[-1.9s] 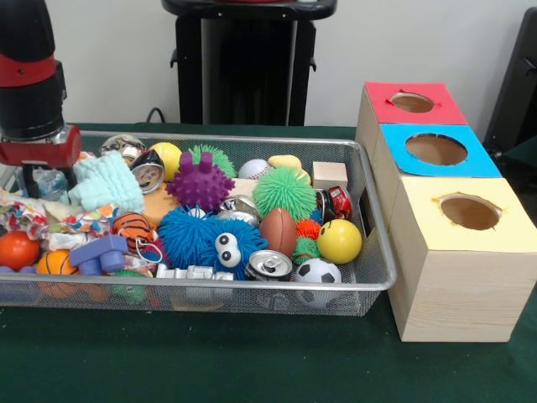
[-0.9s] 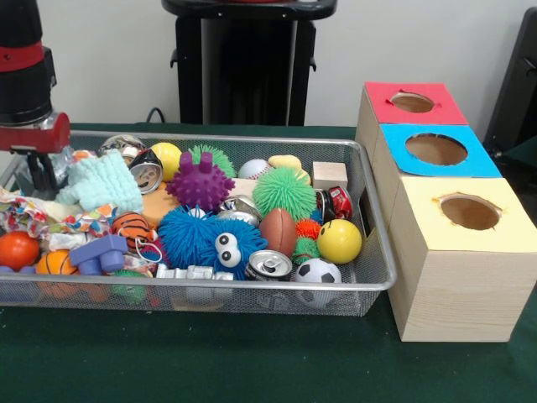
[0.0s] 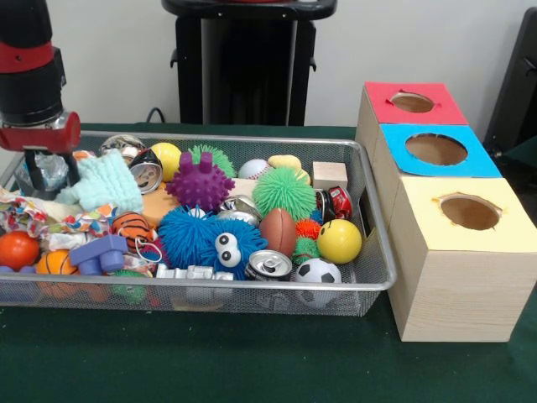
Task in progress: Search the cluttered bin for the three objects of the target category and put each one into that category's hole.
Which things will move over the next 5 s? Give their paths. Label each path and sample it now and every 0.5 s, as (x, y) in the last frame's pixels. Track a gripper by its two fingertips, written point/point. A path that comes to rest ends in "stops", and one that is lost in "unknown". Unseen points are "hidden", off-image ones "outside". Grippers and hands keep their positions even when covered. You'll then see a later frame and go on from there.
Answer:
crushed clear plastic bottle: (42, 173) (44, 168) (44, 148) (42, 147) (43, 166) (43, 180) (44, 181) (43, 182) stops
gripper: (64, 193)/(43, 192) (68, 186)/(40, 186) (58, 159)/(30, 158) (55, 157)/(27, 156) (52, 162)/(52, 162) (62, 165)/(59, 165) (75, 165)/(47, 166) (74, 165)/(46, 166) (65, 163)/(38, 163) (63, 169)/(36, 169) (65, 196)/(38, 197)

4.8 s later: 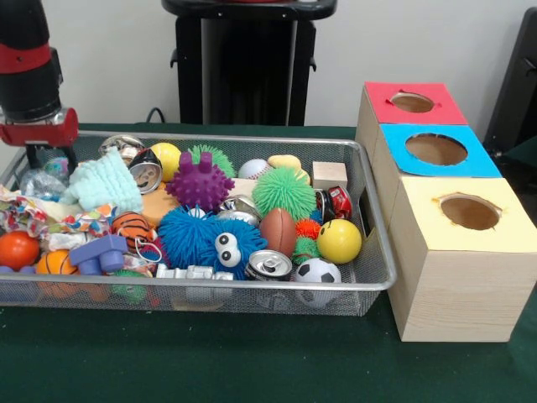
gripper: (67, 185)/(41, 186) (66, 207)/(43, 207) (64, 212)/(64, 212) (60, 197)/(60, 197) (47, 160)/(47, 160) (56, 154)/(36, 154) (61, 157)/(31, 157) (73, 169)/(44, 171) (85, 189)/(56, 192) (71, 190)/(41, 192) (37, 180)/(7, 181)

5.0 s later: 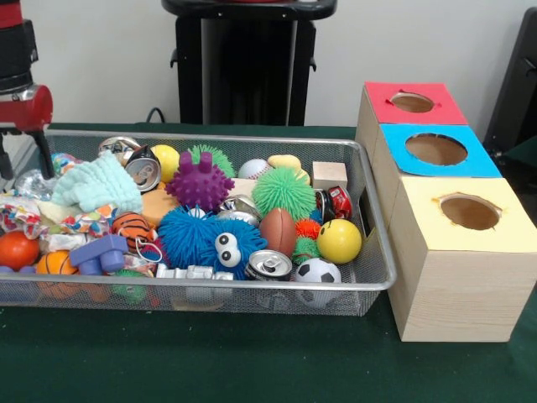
crushed clear plastic bottle: (37, 186) (37, 186) (37, 186) (37, 186) (37, 186) (43, 185) (47, 182) (56, 177) (55, 178) (52, 181) (52, 176)
gripper: (38, 180)/(8, 181) (44, 185)/(14, 186) (55, 191)/(26, 193) (48, 190)/(18, 191) (44, 190)/(15, 191) (51, 194)/(22, 196) (50, 198)/(21, 199) (33, 202)/(33, 202) (37, 204)/(36, 204) (61, 204)/(33, 206) (55, 199)/(28, 200)

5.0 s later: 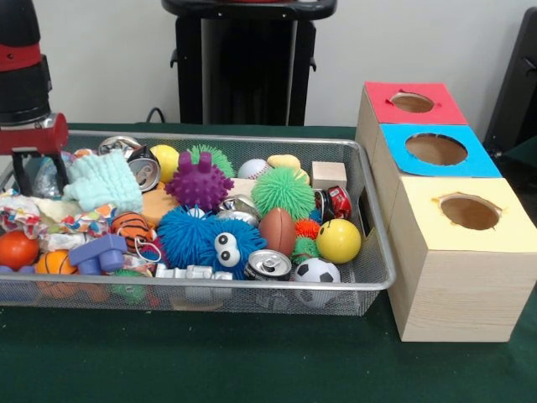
crushed clear plastic bottle: (52, 176) (54, 169) (53, 165) (55, 165) (56, 161) (49, 172) (44, 180) stops
gripper: (55, 199)/(28, 200) (50, 174)/(22, 175) (38, 161)/(31, 162) (39, 155)/(35, 155) (41, 145)/(41, 145) (44, 118)/(44, 118) (52, 108)/(36, 109) (64, 111)/(33, 112) (81, 140)/(50, 143) (82, 165)/(51, 168) (40, 166)/(9, 167)

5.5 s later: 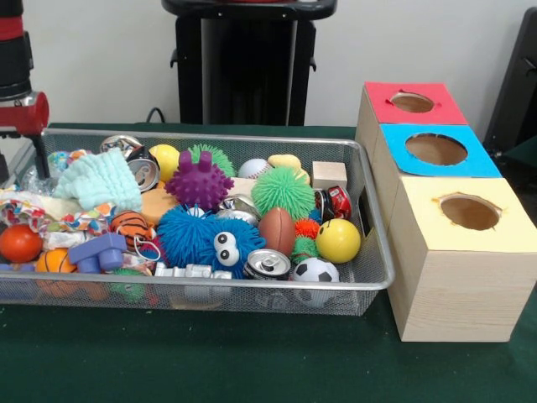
gripper: (33, 181)/(3, 182) (33, 180)/(2, 181) (33, 173)/(3, 174) (37, 165)/(6, 165) (60, 173)/(30, 175) (74, 184)/(45, 187) (70, 185)/(41, 187) (51, 177)/(22, 178) (54, 183)/(25, 185) (48, 202)/(18, 203) (22, 212)/(8, 212)

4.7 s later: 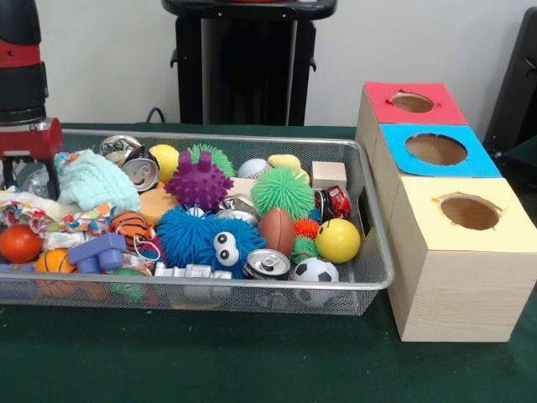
crushed clear plastic bottle: (41, 185) (44, 185) (43, 185) (40, 185) (42, 183) (46, 178) (50, 174) (54, 174) (55, 173) (61, 160) (89, 117)
gripper: (45, 206)/(15, 208) (12, 214)/(12, 214) (14, 215)/(13, 215) (22, 215)/(11, 216) (32, 208)/(15, 208) (45, 189)/(25, 190) (51, 184)/(25, 184) (51, 187)/(41, 188) (51, 187)/(41, 187) (52, 160)/(41, 160) (77, 115)/(65, 115)

